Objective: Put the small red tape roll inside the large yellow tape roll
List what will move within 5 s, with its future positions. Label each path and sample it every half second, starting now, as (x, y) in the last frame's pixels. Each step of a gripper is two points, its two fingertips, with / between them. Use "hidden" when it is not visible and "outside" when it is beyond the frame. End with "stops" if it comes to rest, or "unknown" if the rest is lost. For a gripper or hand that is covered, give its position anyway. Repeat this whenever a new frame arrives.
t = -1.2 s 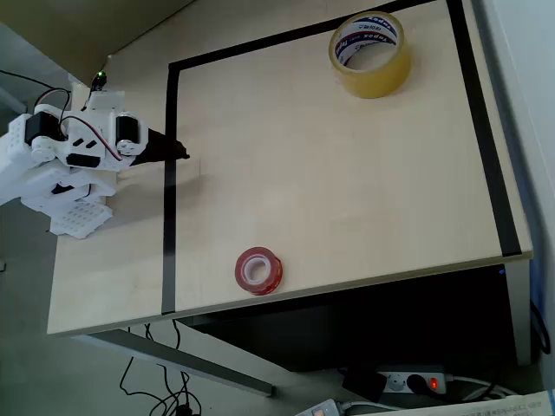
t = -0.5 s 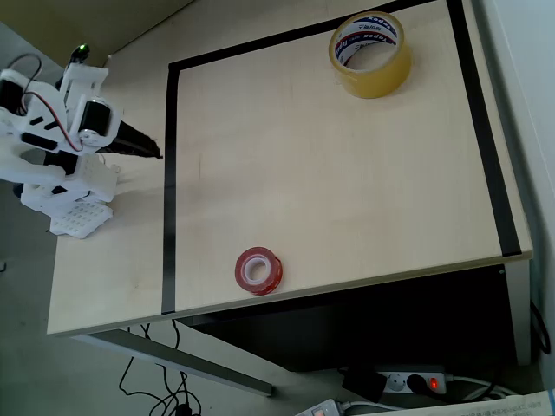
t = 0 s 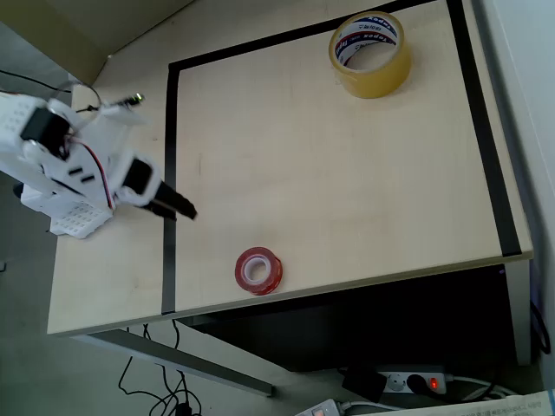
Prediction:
small red tape roll: (258, 270) (258, 270) (258, 270) (258, 270) (261, 250) (269, 200) (287, 127) (312, 39) (342, 24) (362, 50) (368, 58)
gripper: (178, 215)/(194, 215) (178, 250)/(208, 259) (208, 256)/(240, 263) (216, 262)/(249, 269) (216, 261)/(242, 267) (234, 235)/(241, 236) (270, 42)/(273, 34) outside (338, 49)/(342, 42) (339, 55)/(353, 33) (290, 92)/(290, 92)

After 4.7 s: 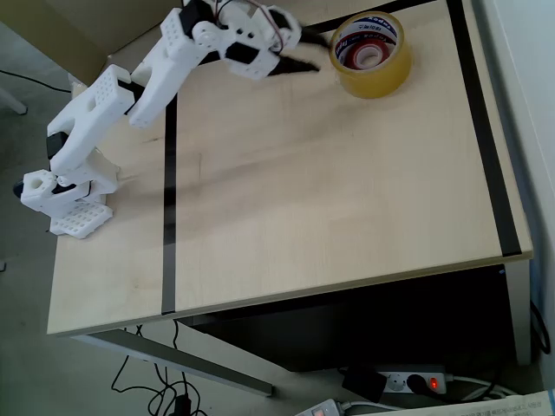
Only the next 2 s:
gripper: (318, 70)/(327, 59) (266, 53)/(266, 53) (203, 68)/(203, 68) (214, 138)/(214, 138) (187, 160)/(187, 160)

